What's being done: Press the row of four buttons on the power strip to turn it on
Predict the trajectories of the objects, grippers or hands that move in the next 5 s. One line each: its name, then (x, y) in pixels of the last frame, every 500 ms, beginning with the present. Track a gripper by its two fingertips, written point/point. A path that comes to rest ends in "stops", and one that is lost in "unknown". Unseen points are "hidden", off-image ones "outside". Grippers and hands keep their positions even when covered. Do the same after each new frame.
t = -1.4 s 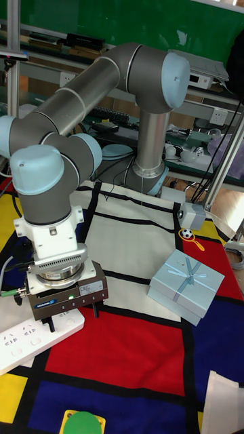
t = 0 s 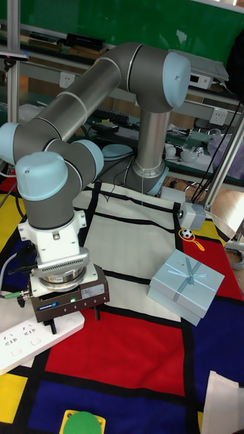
black two-finger gripper: (55, 333)/(98, 320) (55, 334)/(98, 321) (54, 334)/(98, 320) (54, 331)/(98, 317) (54, 329)/(98, 314) (57, 327)/(100, 312) (64, 323)/(106, 309) (71, 319)/(112, 306) (72, 320)/(112, 307) (71, 322)/(111, 310) (72, 322)/(112, 310)

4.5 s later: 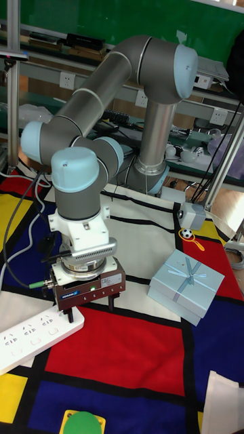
black two-finger gripper: (71, 322)/(111, 310) (72, 322)/(112, 310) (72, 322)/(112, 310) (72, 322)/(112, 310) (72, 323)/(111, 311) (73, 321)/(113, 309) (73, 318)/(115, 306) (74, 315)/(117, 304) (69, 313)/(115, 308) (65, 312)/(112, 311) (62, 310)/(110, 312)

